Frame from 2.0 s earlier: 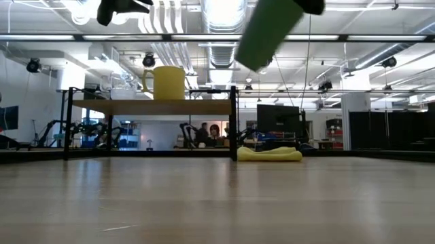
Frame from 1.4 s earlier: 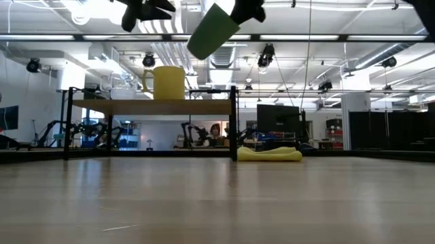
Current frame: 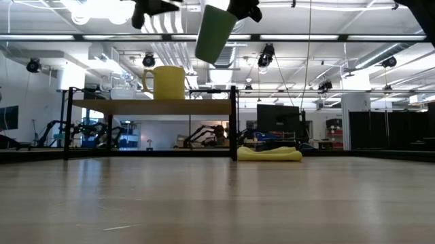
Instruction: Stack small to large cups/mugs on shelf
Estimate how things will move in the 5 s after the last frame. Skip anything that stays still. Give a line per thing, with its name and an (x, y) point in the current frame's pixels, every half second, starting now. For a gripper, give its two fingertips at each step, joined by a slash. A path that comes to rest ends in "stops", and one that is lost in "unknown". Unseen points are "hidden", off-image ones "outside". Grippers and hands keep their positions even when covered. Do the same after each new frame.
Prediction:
tall green cup: (215, 34) (215, 55) (216, 62) (216, 62) (216, 61) (215, 60) (213, 66) (210, 71) (208, 75) stops
robot's left gripper: (179, 7)/(181, 1) outside (187, 34)/(190, 28) (195, 51)/(199, 46) (200, 50)/(203, 44) (200, 47)/(203, 41) (192, 29)/(195, 22) outside (176, 0)/outside (176, 1)/outside outside
robot's right gripper: (223, 25)/(223, 25) (222, 48)/(222, 48) (223, 52)/(223, 52) (223, 52)/(223, 52) (221, 50)/(221, 50) (216, 47)/(216, 47) (222, 54)/(222, 54) (216, 66)/(216, 66) (214, 66)/(215, 67) (212, 56)/(214, 58) (240, 33)/(242, 36)

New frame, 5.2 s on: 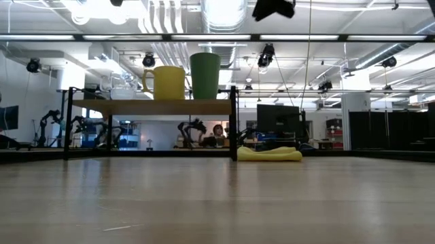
robot's left gripper: outside outside outside outside outside outside (106, 12)/(105, 10) (113, 35)/(113, 34) (117, 48)/(117, 46) (116, 47)/(115, 45) (115, 56)/(114, 54)
robot's right gripper: (253, 19)/(255, 21) (283, 7)/(283, 7) outside outside outside outside (338, 7)/(338, 8) (341, 25)/(341, 25) (339, 36)/(339, 36) (339, 46)/(339, 46) (338, 62)/(338, 62)

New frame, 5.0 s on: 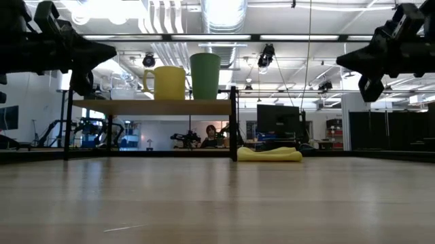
robot's left gripper: (115, 56)/(114, 54) (114, 50)/(114, 48) (114, 65)/(114, 63) (113, 72)/(113, 70) stops

